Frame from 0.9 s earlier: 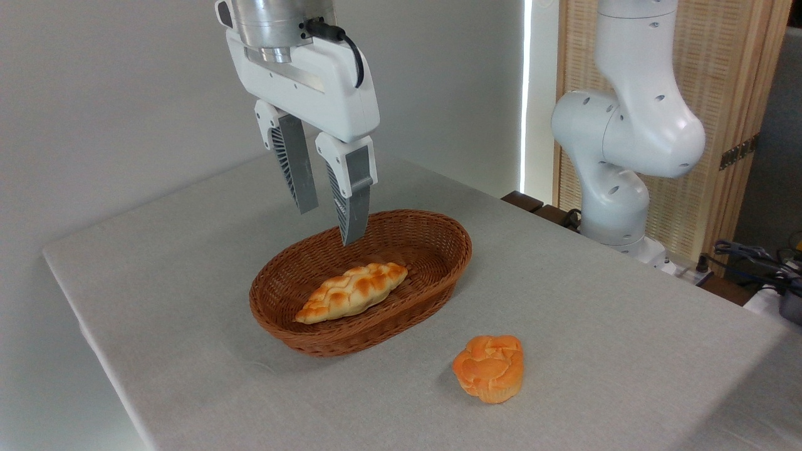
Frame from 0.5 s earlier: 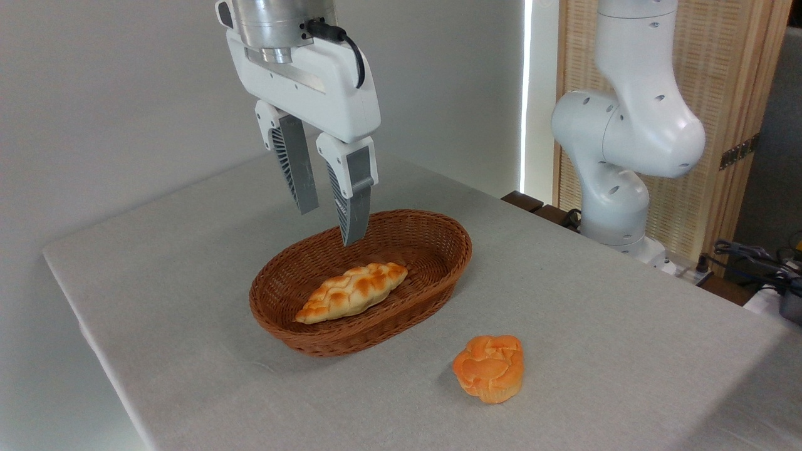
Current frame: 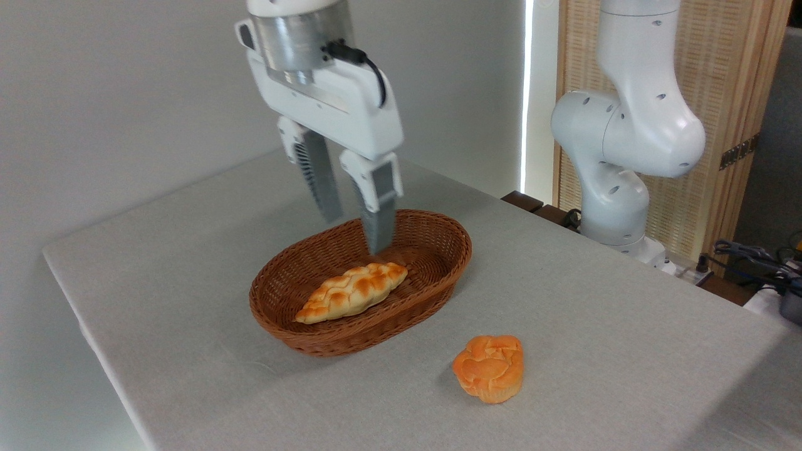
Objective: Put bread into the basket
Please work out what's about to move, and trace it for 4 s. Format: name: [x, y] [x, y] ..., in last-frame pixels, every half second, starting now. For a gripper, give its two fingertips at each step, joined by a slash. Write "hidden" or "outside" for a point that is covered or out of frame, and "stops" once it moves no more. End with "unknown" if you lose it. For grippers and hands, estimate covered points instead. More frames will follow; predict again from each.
round orange bread bun: [489, 368] [489, 368] [492, 370] [495, 371] [486, 368] [464, 344] [424, 291] [385, 237] [385, 242]
robot gripper: [333, 220]/[377, 253] [434, 286]/[475, 322] [459, 323]/[492, 351] [484, 360]/[510, 381] [476, 355]/[497, 373] [455, 331]/[474, 347] [415, 277]/[433, 292] [375, 224]/[392, 238] [335, 197]/[359, 217]

